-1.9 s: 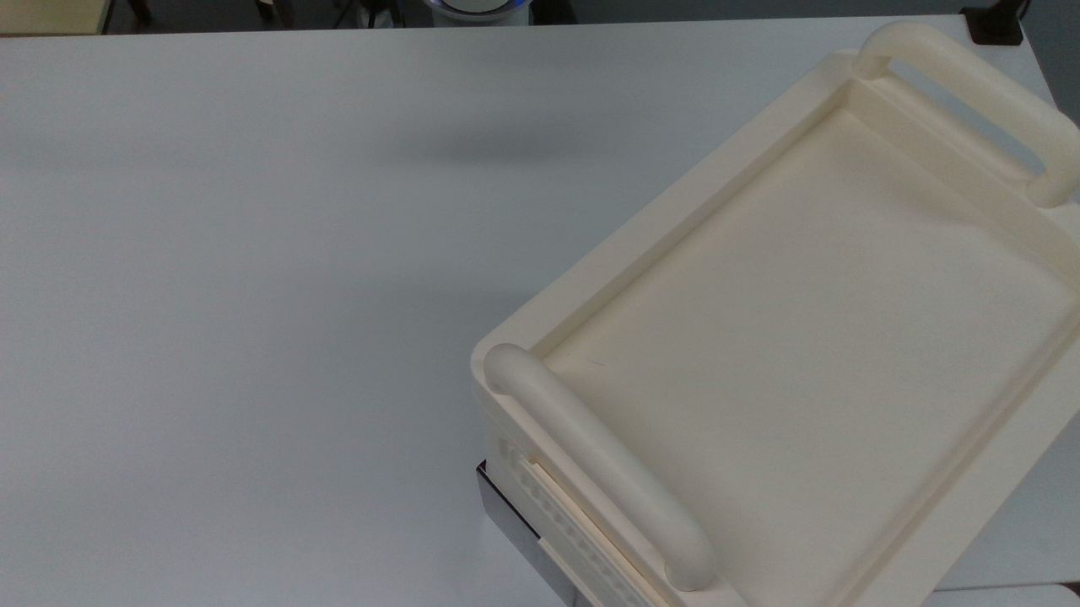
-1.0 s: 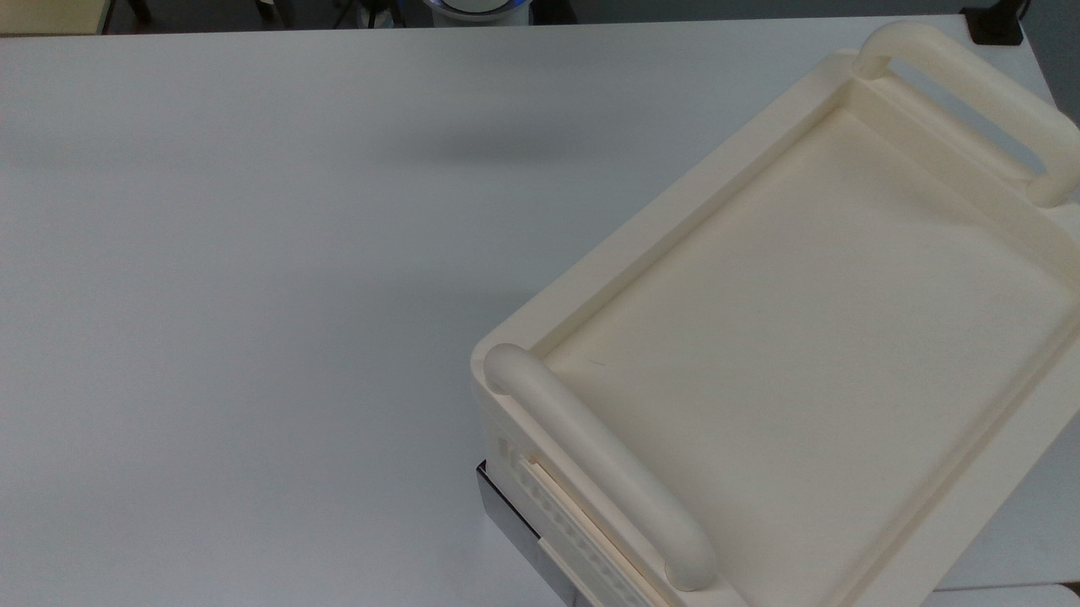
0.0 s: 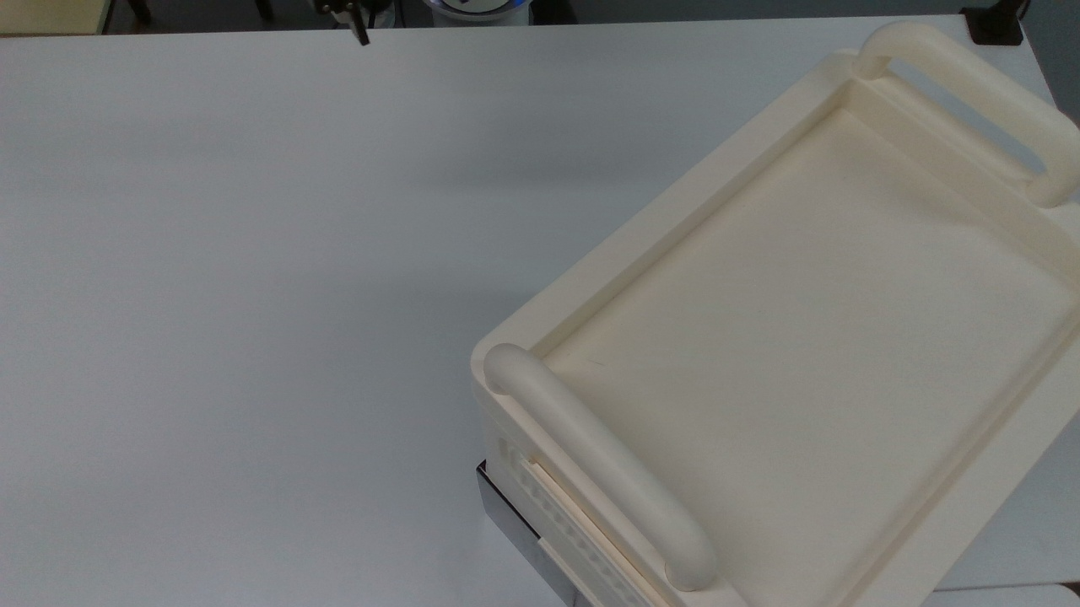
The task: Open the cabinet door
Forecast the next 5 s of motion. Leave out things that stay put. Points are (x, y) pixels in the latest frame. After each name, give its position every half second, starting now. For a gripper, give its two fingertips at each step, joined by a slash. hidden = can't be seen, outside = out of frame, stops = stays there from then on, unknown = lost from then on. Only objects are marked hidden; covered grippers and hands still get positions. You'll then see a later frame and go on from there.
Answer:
gripper: (370, 37)/outside (494, 47)/(549, 14) (594, 72)/(645, 36) (646, 109)/(661, 98) (687, 141)/(705, 127) (689, 150)/(714, 131) (707, 152)/(733, 133) (718, 160)/(747, 138) (729, 172)/(759, 150) (739, 178)/(757, 165) (740, 177)/(751, 168)

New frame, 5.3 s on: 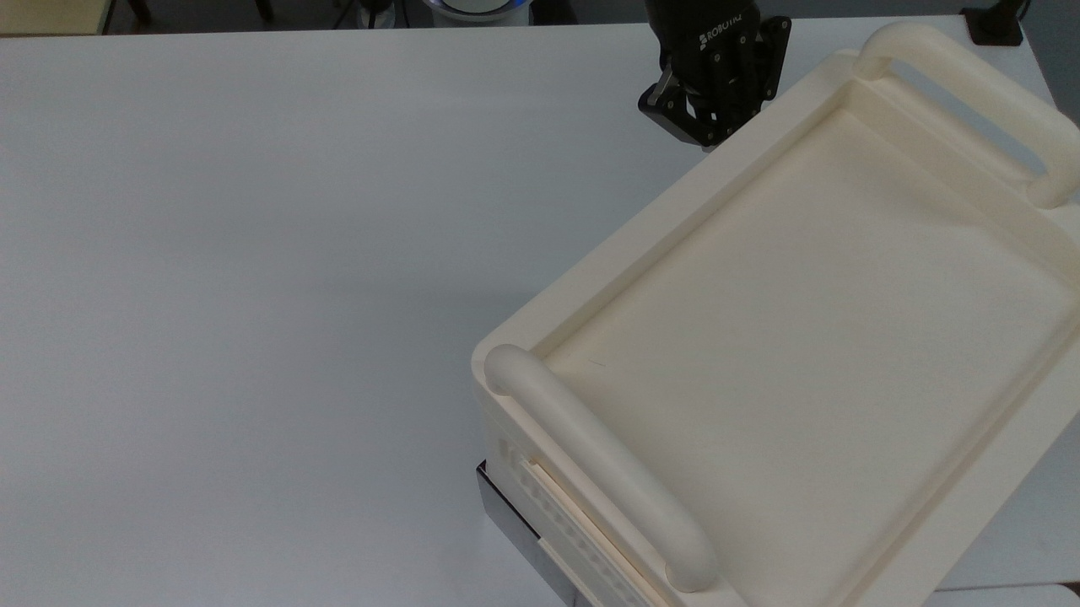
cream cabinet door with copper handle: hidden (638, 221) (573, 208) (504, 208) (443, 217) (401, 236) (375, 253) (363, 263) stops
gripper: (738, 176)/(750, 167) (688, 143)/(701, 134) (593, 109)/(607, 100) (396, 108)/(469, 73) (284, 129)/(386, 95) (233, 171)/(341, 146) (171, 194)/(286, 178) (168, 148)/(279, 130) outside outside (324, 19)/(423, 15)

